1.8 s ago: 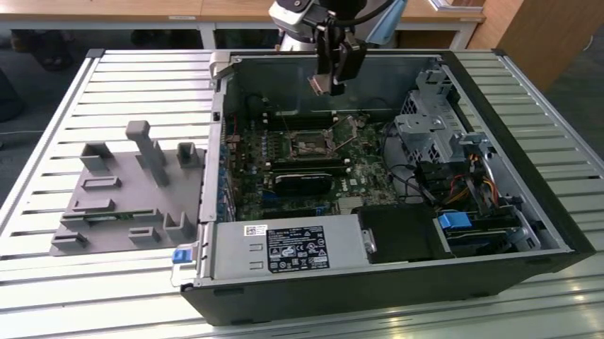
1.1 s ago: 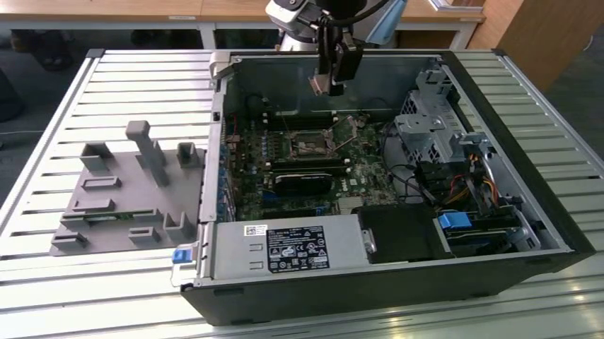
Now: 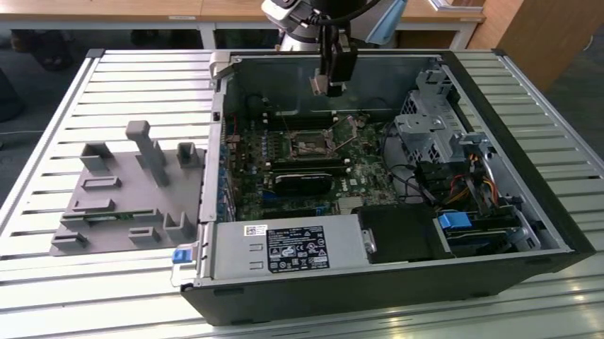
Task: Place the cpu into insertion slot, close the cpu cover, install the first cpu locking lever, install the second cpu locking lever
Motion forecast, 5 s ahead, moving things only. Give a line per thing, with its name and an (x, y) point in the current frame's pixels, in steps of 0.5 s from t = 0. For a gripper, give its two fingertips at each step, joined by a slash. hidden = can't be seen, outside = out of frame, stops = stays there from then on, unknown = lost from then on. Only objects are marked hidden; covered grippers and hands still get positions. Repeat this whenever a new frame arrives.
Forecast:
square silver CPU: (324, 85) (323, 86) (322, 87) (322, 89) (321, 90) (321, 91) (321, 92) (320, 94) stops
gripper: (331, 104)/(326, 86) (330, 106)/(325, 87) (329, 107)/(324, 89) (329, 109)/(324, 91) (328, 110)/(323, 92) (327, 111)/(323, 93) (327, 113)/(322, 95) stops

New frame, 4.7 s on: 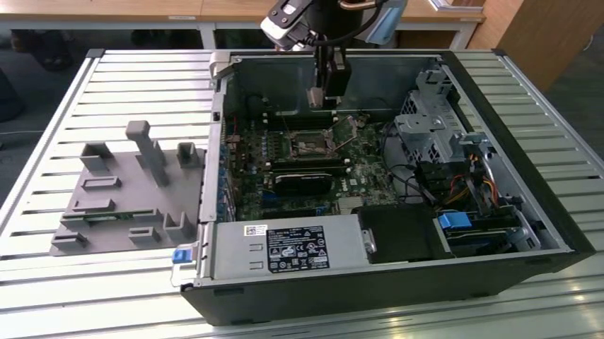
square silver CPU: (319, 97) (318, 99) (317, 100) (317, 102) (316, 104) (315, 106) (314, 107) (313, 109) (312, 111) stops
gripper: (326, 116)/(322, 98) (326, 117)/(321, 99) (325, 119)/(321, 101) (324, 120)/(320, 102) (324, 122)/(319, 104) (323, 124)/(318, 106) (321, 126)/(317, 108) (320, 127)/(316, 109) (319, 129)/(315, 111) stops

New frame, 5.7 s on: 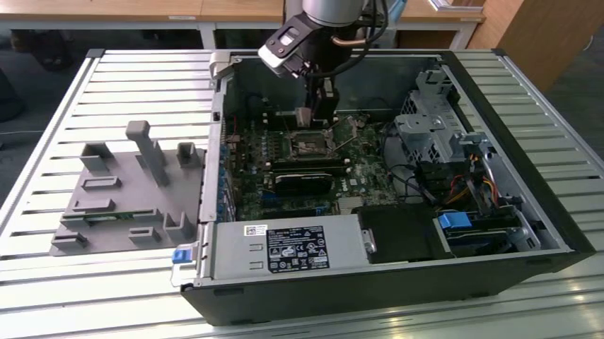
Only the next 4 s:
square silver CPU: (307, 117) (305, 119) (304, 120) (303, 121) (302, 123) (300, 125) (298, 126) stops
gripper: (314, 135)/(310, 117) (312, 136)/(309, 119) (311, 138)/(307, 120) (310, 140)/(306, 122) (308, 141)/(305, 123) (307, 143)/(304, 125) (305, 144)/(302, 126) stops

